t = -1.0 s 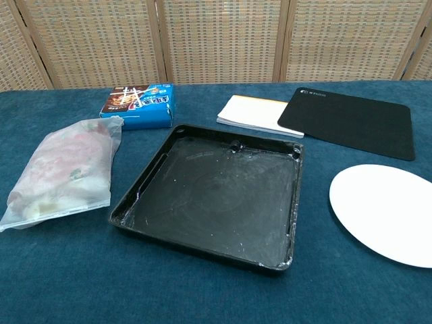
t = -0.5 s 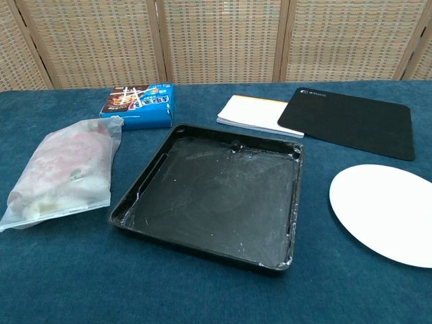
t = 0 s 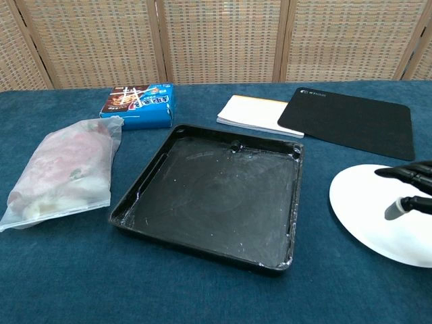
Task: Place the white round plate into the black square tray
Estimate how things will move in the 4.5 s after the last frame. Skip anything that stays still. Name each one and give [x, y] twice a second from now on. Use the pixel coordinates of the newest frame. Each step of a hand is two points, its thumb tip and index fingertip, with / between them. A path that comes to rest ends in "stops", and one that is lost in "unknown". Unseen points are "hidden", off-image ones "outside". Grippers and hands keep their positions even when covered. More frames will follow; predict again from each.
white round plate: [400, 215] [400, 215] [396, 210] [389, 188] [379, 169] [375, 153] [312, 90] [196, 154] [217, 169] [219, 180]
five-fingered robot hand: [431, 273]/[388, 216] [428, 280]/[381, 227] [419, 261]/[389, 227] [407, 225]/[386, 203] [405, 197]/[404, 188] [407, 181]/[407, 171] [357, 122]/[352, 107] [244, 164]/[233, 158] [262, 167]/[224, 159] [314, 146]/[241, 88]

